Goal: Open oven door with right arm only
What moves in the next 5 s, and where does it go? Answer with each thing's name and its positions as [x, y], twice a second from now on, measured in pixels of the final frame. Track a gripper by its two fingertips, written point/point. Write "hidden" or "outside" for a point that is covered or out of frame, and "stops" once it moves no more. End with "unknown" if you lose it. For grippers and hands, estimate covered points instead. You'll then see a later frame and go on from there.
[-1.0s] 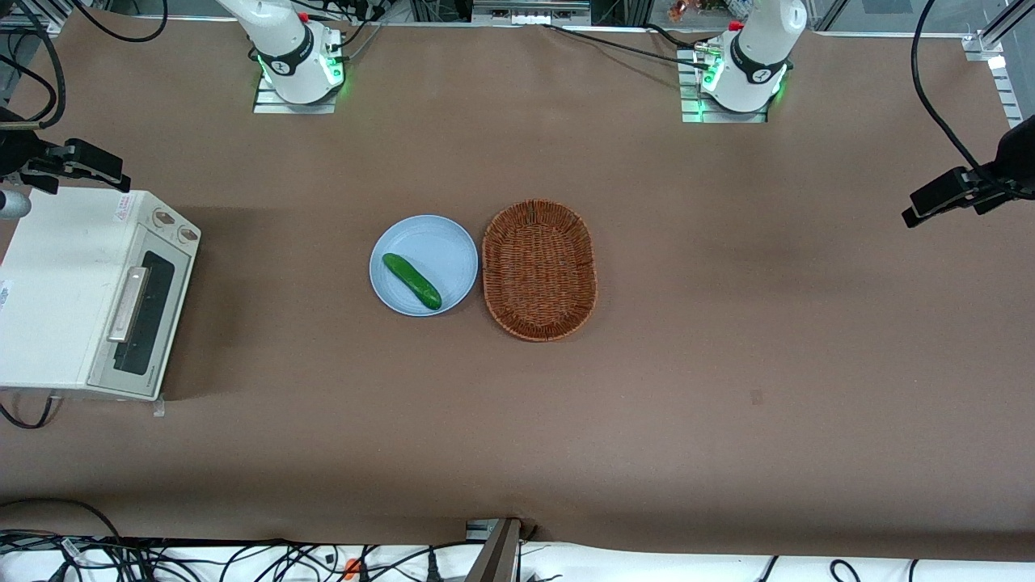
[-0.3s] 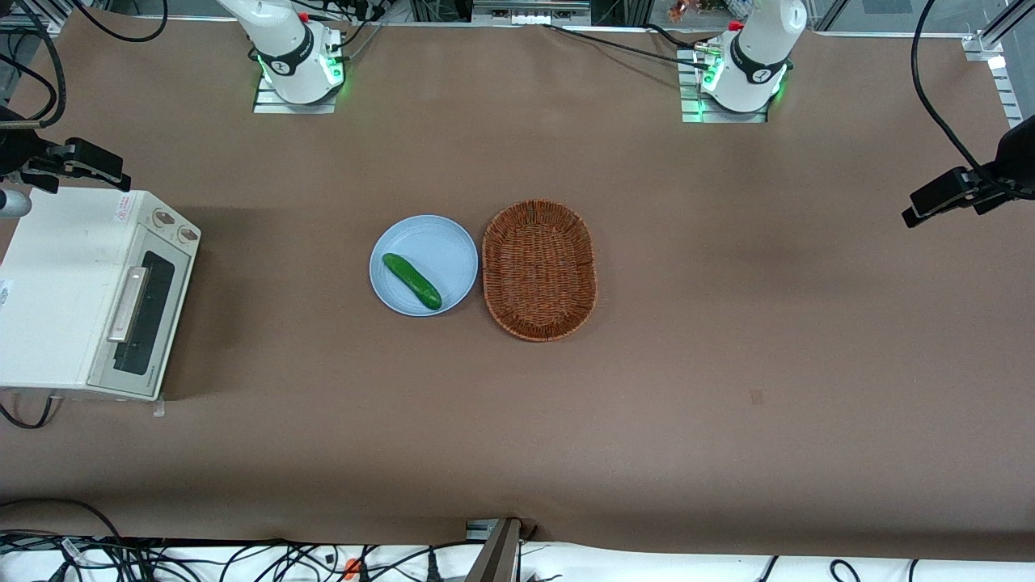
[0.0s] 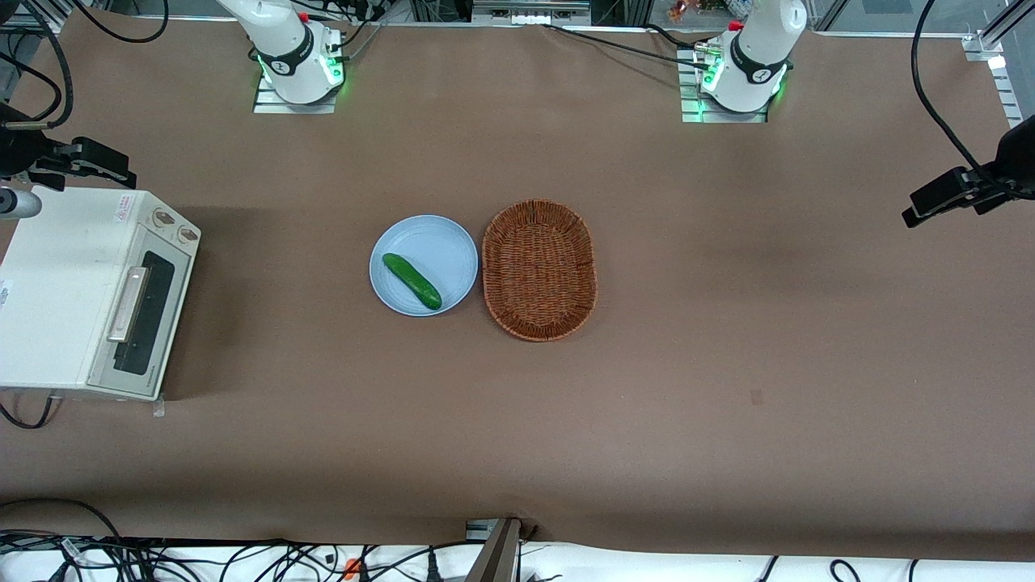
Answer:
gripper: [66, 186]/[131, 184] [74, 187]/[138, 184] [74, 185]/[139, 182] [120, 191]/[166, 187] [164, 221]/[165, 221] [140, 268]/[140, 268] [122, 281]/[122, 281] [124, 289]/[125, 289] [126, 291]/[127, 291] [135, 292]/[136, 292] [163, 296]/[164, 296]

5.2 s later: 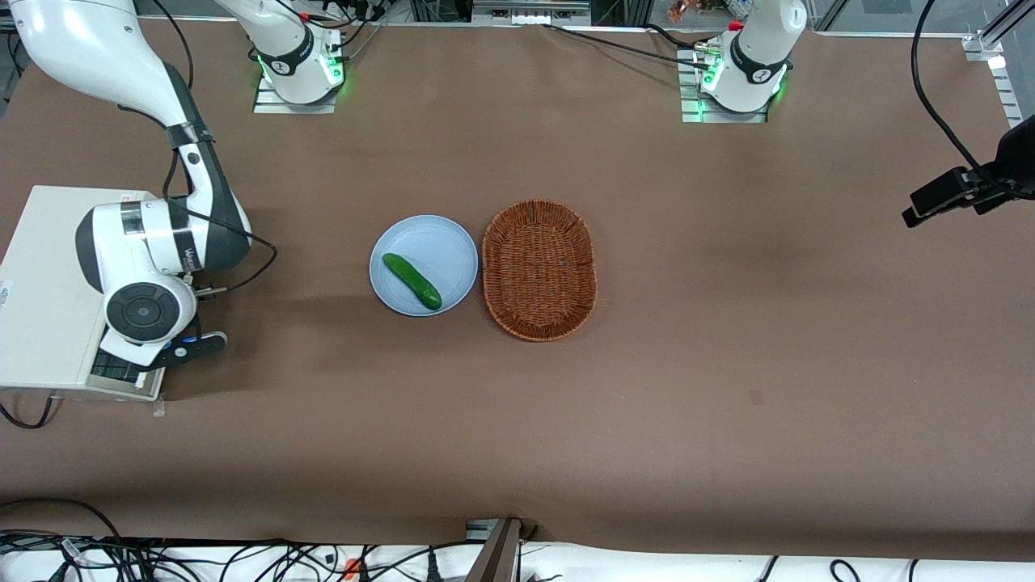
oven door with glass window: [165, 317] [186, 320] [204, 325] stops
gripper: [175, 298]/[175, 298] [219, 309]/[219, 309] [250, 321]/[251, 321] [258, 324]/[259, 324] [266, 319]/[266, 319] [271, 319]/[274, 319] [233, 322]/[265, 321] [174, 299]/[223, 299] [95, 235]/[154, 233] [39, 174]/[103, 174] [32, 159]/[98, 159]

